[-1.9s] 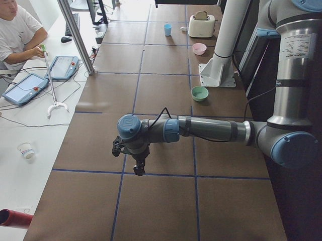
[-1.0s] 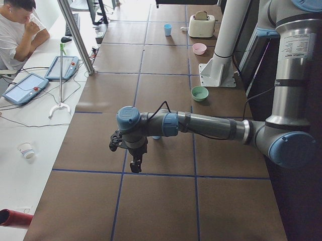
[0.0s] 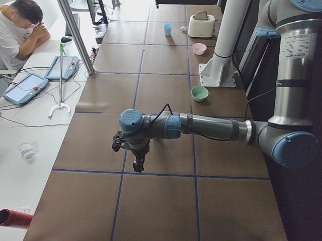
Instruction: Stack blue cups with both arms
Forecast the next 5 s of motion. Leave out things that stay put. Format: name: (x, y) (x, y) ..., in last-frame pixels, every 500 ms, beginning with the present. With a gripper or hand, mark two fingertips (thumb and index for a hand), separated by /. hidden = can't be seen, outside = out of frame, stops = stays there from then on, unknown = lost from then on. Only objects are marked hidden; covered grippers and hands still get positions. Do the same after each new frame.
light blue cup: hidden hidden hidden (157, 133) (157, 133) (157, 133) (157, 133) (157, 131) (160, 106) (162, 81) (163, 70)
person's hand: (38, 25)/(42, 24) (38, 25)/(42, 24) (38, 26)/(42, 24) (36, 26)/(40, 24) (33, 26)/(36, 25) (32, 28)/(35, 26) (31, 29)/(33, 26) (30, 30)/(32, 27) (24, 28)/(26, 24) (19, 25)/(21, 21) (17, 25)/(19, 20)
robot's left gripper: (143, 169)/(148, 152) (142, 169)/(148, 152) (141, 164)/(147, 147) (145, 151)/(148, 136) (152, 143)/(153, 129) (156, 142)/(156, 129) (157, 141)/(157, 133) (157, 133)/(157, 133) (158, 99)/(158, 98) (164, 77)/(164, 76) (164, 72)/(164, 72)

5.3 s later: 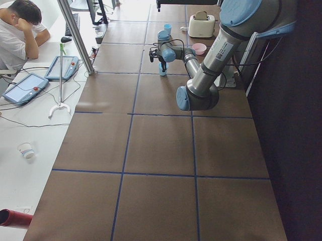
light blue cup: (168, 30) (168, 30) (168, 30) (168, 30) (168, 30) (168, 30) (166, 30) (160, 30) (158, 37) (159, 46) (160, 55)
robot's left gripper: (164, 72)/(164, 71) (164, 71)/(164, 69) (165, 71)/(164, 63) (165, 73)/(164, 64) (165, 74)/(164, 64) (165, 74)/(164, 64) (165, 73)/(164, 63) (167, 76)/(166, 66) (167, 83)/(167, 73) (167, 87)/(168, 77) (168, 87)/(168, 77)
robot's right gripper: (158, 11)/(157, 8) (158, 11)/(157, 8) (159, 15)/(159, 12) (163, 22)/(163, 19) (165, 25)/(165, 22) (166, 27)/(166, 25) (166, 27)/(166, 26) (160, 27)/(160, 27) (153, 34)/(153, 34) (157, 46)/(157, 46) (161, 52)/(161, 52)

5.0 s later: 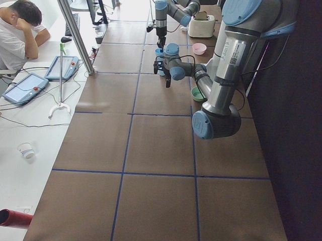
light blue cup: (159, 55) (160, 57) (161, 59) (162, 61) (162, 64) (163, 67) stops
person's hand: (17, 25)/(19, 20) (17, 25)/(19, 20) (17, 25)/(19, 20) (15, 24)/(18, 19) (13, 22)/(17, 16) (10, 20)/(17, 14) stops
robot's left gripper: (168, 87)/(168, 77) (168, 87)/(168, 77) (168, 87)/(168, 77) (168, 87)/(168, 77) (164, 91)/(166, 81) (152, 114)/(157, 103) (139, 147)/(148, 133) (143, 160)/(150, 144) (146, 163)/(151, 146) (147, 167)/(153, 149) (150, 170)/(155, 152)
robot's right gripper: (161, 52)/(161, 52) (162, 55)/(162, 54) (163, 56)/(163, 56) (163, 57)/(164, 56) (158, 51)/(161, 46) (155, 35)/(156, 30) (156, 17)/(155, 13) (160, 6)/(158, 3) (162, 3)/outside stops

